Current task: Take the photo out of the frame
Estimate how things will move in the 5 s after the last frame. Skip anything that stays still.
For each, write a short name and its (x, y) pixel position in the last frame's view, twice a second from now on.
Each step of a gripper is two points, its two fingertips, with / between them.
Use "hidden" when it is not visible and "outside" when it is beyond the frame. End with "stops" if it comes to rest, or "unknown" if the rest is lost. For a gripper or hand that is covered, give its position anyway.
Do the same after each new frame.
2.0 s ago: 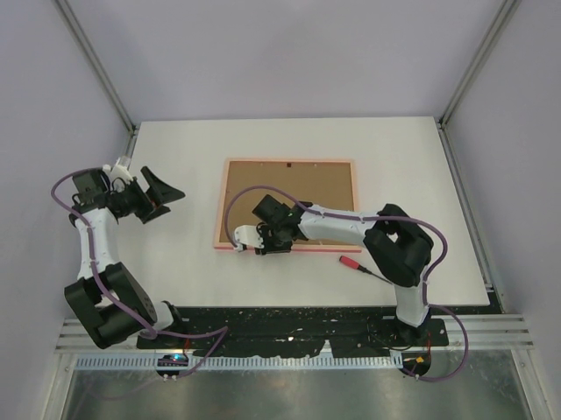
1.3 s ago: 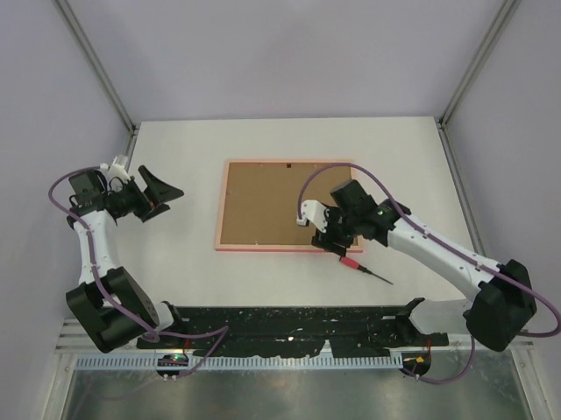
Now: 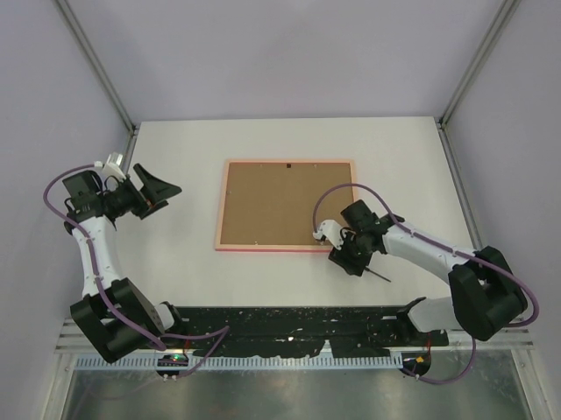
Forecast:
red-handled screwdriver: (360, 266) (352, 260) (332, 209) (330, 187) (335, 176) (336, 173) (331, 183) (327, 193) (325, 201) stops
robot's left gripper: (166, 201)/(179, 188) (171, 201)/(184, 188) (245, 162)/(262, 175) (299, 174)/(307, 189) (322, 200)/(328, 216) (327, 210)/(330, 215) (322, 216)/(322, 216) (303, 230)/(303, 231) (304, 237)/(304, 237) stops
robot's right gripper: (349, 273)/(354, 259) (343, 263)/(345, 258) (319, 205)/(322, 199) (336, 149)/(339, 147) (337, 158)/(338, 157) (339, 158)/(340, 157) (333, 167)/(338, 160) (326, 211)/(324, 193) (310, 222)/(307, 205) stops

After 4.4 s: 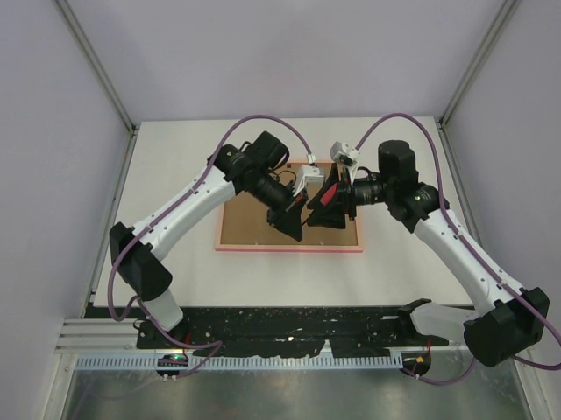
red-handled screwdriver: (323, 201) (322, 201) (321, 201) (320, 200) (319, 201) (319, 203) (332, 198) (357, 184) (360, 178) (361, 173) (361, 173)
robot's left gripper: (303, 238)/(303, 239) (302, 239)/(302, 239) (300, 238)/(300, 238) (300, 238)/(300, 239) (300, 239)/(300, 239) (299, 232)/(301, 243) (271, 199)/(280, 225) (250, 205)/(267, 229) (279, 214)/(291, 240) (298, 228)/(303, 253) (300, 236)/(303, 253)
robot's right gripper: (308, 222)/(307, 206) (309, 222)/(308, 206) (314, 217)/(312, 197) (312, 213)/(309, 198) (306, 213)/(305, 207) (307, 212)/(307, 206) (320, 199)/(323, 192) (345, 185)/(350, 181) (355, 173)/(361, 169) (354, 180)/(360, 177) (351, 168)/(357, 165)

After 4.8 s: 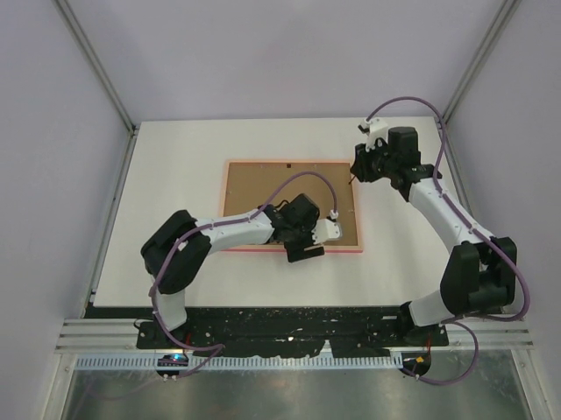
red-handled screwdriver: (361, 170) (361, 177) (361, 180) (362, 181) stops
robot's left gripper: (298, 234)/(302, 257) (302, 239)/(304, 250) (305, 238)/(308, 249) (309, 238)/(311, 248) stops
robot's right gripper: (353, 170)/(359, 167) (352, 177)/(358, 174) (352, 183)/(358, 180) (355, 185)/(361, 183) (356, 185)/(363, 183) (356, 187)/(362, 184) stops

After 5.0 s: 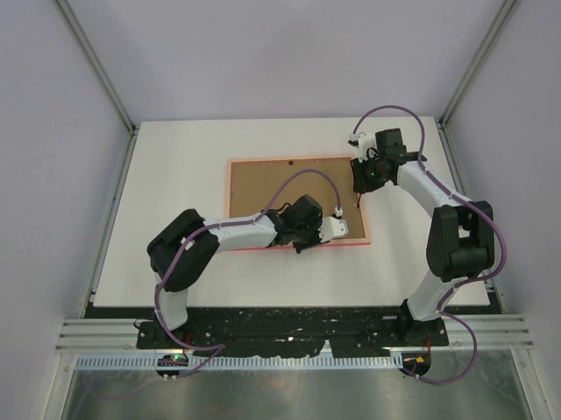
pink picture frame with brown backing: (295, 202) (295, 202) (295, 201) (295, 209) (294, 222) (294, 236) (294, 237) stops
red-handled screwdriver: (363, 185) (362, 187) (362, 188) (367, 185) (367, 190) (367, 196) stops
robot's left gripper: (311, 240)/(312, 245) (311, 241)/(312, 245) (311, 240)/(312, 245) (311, 246)/(312, 250) (312, 268)/(313, 272) (312, 282)/(312, 286) (312, 287)/(312, 291) (305, 270)/(304, 302) (256, 206)/(271, 233) (211, 198)/(233, 220) (218, 203)/(238, 223)

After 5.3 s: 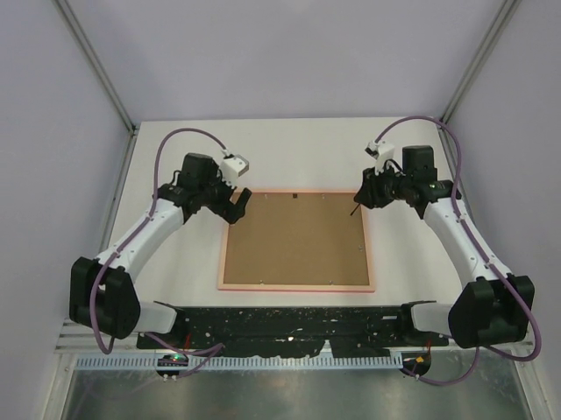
red-handled screwdriver: (366, 195) (344, 180) (322, 165) (320, 161) (321, 159) (322, 161) (324, 166) (325, 170) (325, 174) stops
robot's left gripper: (222, 195)/(244, 213) (223, 190)/(248, 202) (227, 186)/(252, 197) (228, 194)/(253, 202) (221, 193)/(248, 197) (219, 199)/(246, 200) stops
robot's right gripper: (356, 198)/(362, 195) (350, 155)/(355, 151) (313, 164)/(318, 160) (312, 158)/(317, 154) (313, 161)/(318, 157) (312, 163)/(318, 158) (316, 171)/(321, 167) (315, 174)/(320, 169) (317, 179)/(322, 175) (323, 185)/(327, 180) (321, 183)/(326, 178)

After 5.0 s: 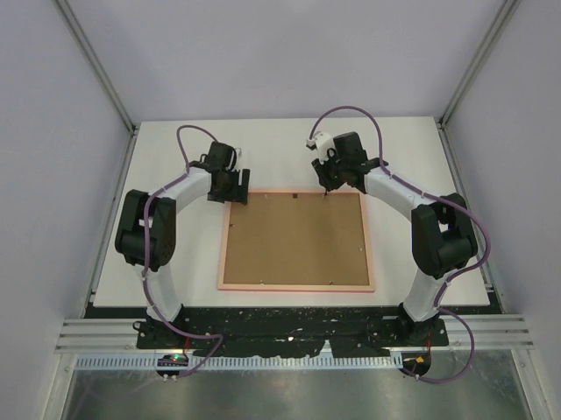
robot's right gripper: (321, 183)/(326, 179) (320, 182)/(325, 178) (319, 183)/(324, 179) (318, 183)/(323, 179) (318, 183)/(323, 179) (317, 183)/(322, 179) (316, 183)/(321, 179) (315, 182)/(321, 178) (311, 183)/(316, 179) (309, 185)/(314, 181) (316, 180)/(321, 176)

